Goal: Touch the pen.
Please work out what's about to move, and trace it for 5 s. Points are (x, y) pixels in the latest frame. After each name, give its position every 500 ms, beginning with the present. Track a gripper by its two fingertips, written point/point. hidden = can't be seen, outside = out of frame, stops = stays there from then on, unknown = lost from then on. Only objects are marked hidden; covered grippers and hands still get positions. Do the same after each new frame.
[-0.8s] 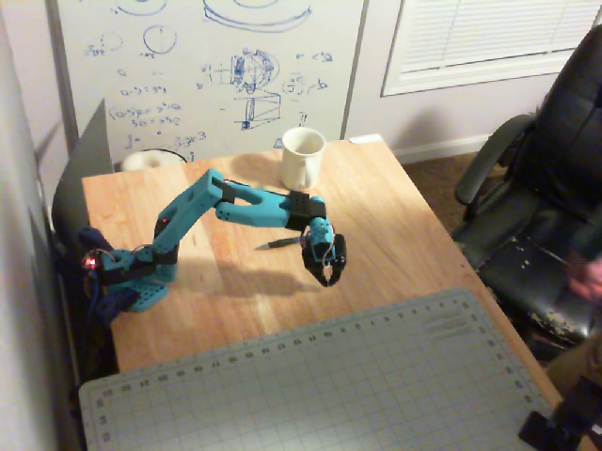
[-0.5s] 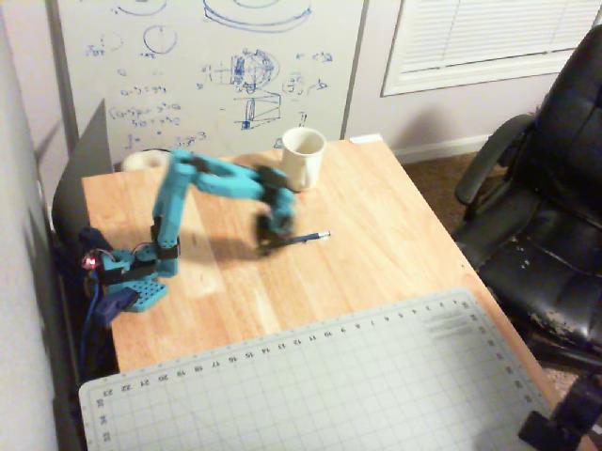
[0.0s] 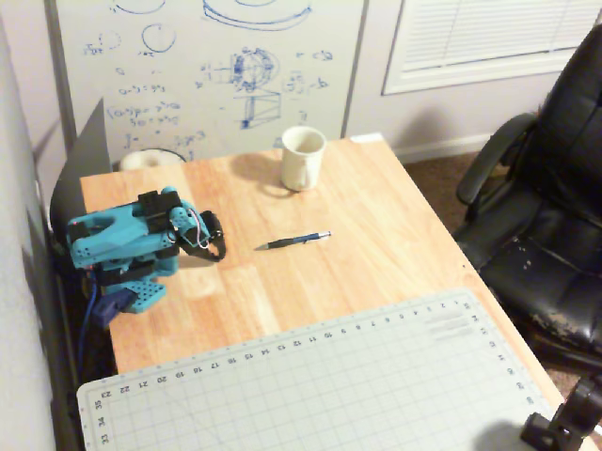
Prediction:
black robot gripper: (218, 260)/(222, 258) (220, 259)/(224, 257) (222, 257)/(226, 256) (227, 249)/(230, 247) (236, 239)/(240, 237) (266, 225)/(271, 223) (294, 235)/(300, 232) (299, 239)/(306, 236) (304, 236)/(310, 233) (303, 239)/(309, 236) (302, 241)/(309, 237)

